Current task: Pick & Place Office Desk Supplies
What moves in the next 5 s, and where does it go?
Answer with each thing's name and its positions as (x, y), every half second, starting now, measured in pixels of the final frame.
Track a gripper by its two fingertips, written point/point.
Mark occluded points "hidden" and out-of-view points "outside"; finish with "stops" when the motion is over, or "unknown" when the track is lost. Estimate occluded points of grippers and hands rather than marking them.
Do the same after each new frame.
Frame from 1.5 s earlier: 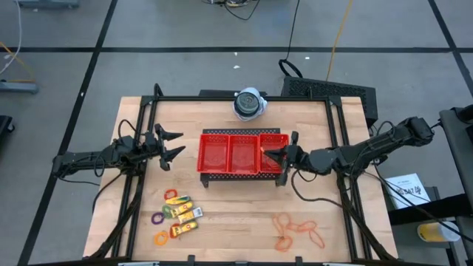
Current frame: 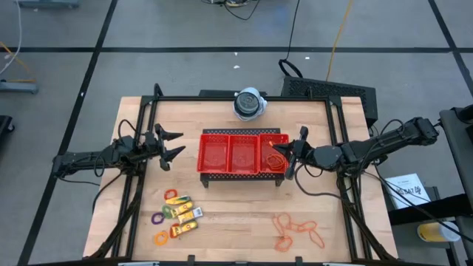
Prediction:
orange rubber band: (307, 226) (307, 226) (307, 226) (307, 226) (307, 226) (307, 226) (307, 226) (306, 227) (302, 223) (297, 218) (292, 213)
robot's right gripper: (274, 145)/(274, 144) (273, 148)/(275, 142) (277, 181)/(275, 172) (308, 255)/(300, 240) (292, 242)/(289, 229) (314, 232)/(315, 225) (314, 224)/(315, 218) (313, 231)/(314, 229) (312, 224)/(312, 224) (302, 216)/(302, 216) (293, 204)/(293, 204)

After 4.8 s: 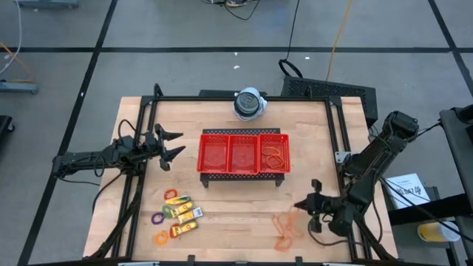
orange rubber band: (294, 214) (289, 215) (282, 214) (277, 179) (273, 155) (272, 148) (272, 151) (271, 157) (269, 161) (277, 159) (277, 159)
robot's right gripper: (295, 206)/(295, 206) (290, 206)/(290, 206) (283, 206)/(283, 206) (279, 167)/(279, 167) (275, 143)/(275, 143) (275, 138)/(275, 138) (275, 142)/(275, 142) (274, 147)/(274, 147) (272, 155)/(272, 155) (278, 149)/(278, 149) (287, 143)/(287, 143)

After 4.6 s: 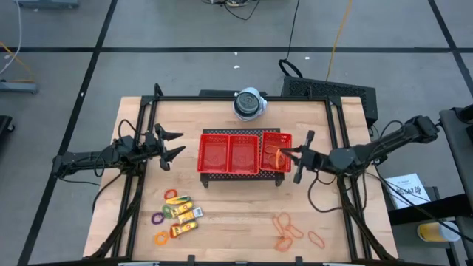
orange rubber band: (278, 158) (277, 159) (276, 159) (275, 160) (276, 158) (274, 161) (272, 160) (270, 159) stops
robot's right gripper: (280, 147)/(280, 147) (286, 146)/(286, 146) (276, 151)/(277, 147) (278, 156)/(280, 144) (279, 151)/(282, 140) (277, 152)/(280, 141) (285, 140)/(290, 130) (298, 148)/(302, 138) (287, 150)/(291, 140) (291, 151)/(294, 141) (299, 185)/(295, 174)

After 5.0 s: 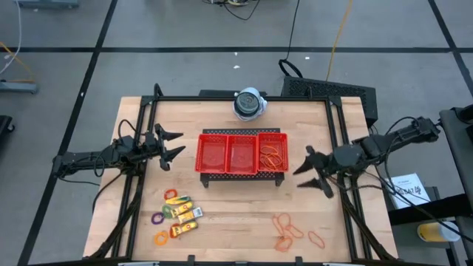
orange rubber band: (316, 239) (316, 239) (316, 239) hidden hidden hidden hidden hidden hidden (275, 195) (273, 173)
robot's right gripper: (299, 185)/(295, 174) (316, 233)/(304, 221) (303, 249)/(298, 234) (311, 237)/(312, 228) (311, 237)/(312, 229) (313, 238)/(315, 230) (314, 235)/(314, 235) (306, 228)/(306, 227) (296, 214)/(296, 214) (276, 191)/(276, 191) (271, 166)/(271, 166)

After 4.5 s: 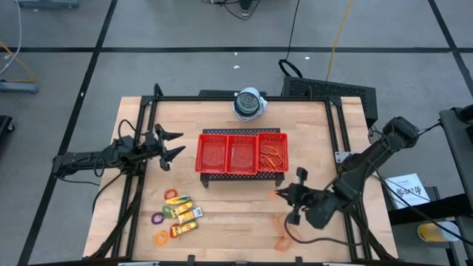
orange rubber band: (275, 195) (273, 173) (272, 155) (273, 152) (273, 150) (272, 153) (271, 155) stops
robot's right gripper: (276, 191)/(276, 191) (271, 166)/(271, 166) (275, 145)/(275, 145) (276, 138)/(276, 138) (274, 141)/(278, 135) (273, 146)/(277, 139) (273, 151)/(277, 144) (280, 145)/(284, 139) (278, 146)/(282, 140) (273, 161)/(274, 156) (280, 207)/(277, 201)

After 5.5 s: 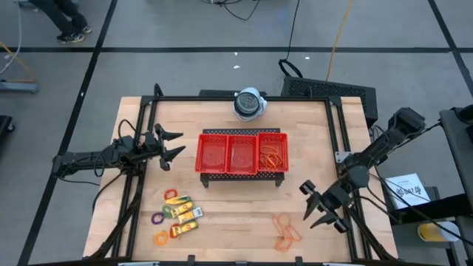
robot's right gripper: (313, 226)/(307, 219) (310, 229)/(304, 223) (319, 258)/(312, 252) (283, 246)/(283, 232) (289, 228)/(291, 218) (289, 223)/(291, 216) (289, 219)/(290, 217) (287, 220)/(288, 218) (287, 219)/(288, 216) (289, 216)/(289, 216) (285, 214)/(285, 214)

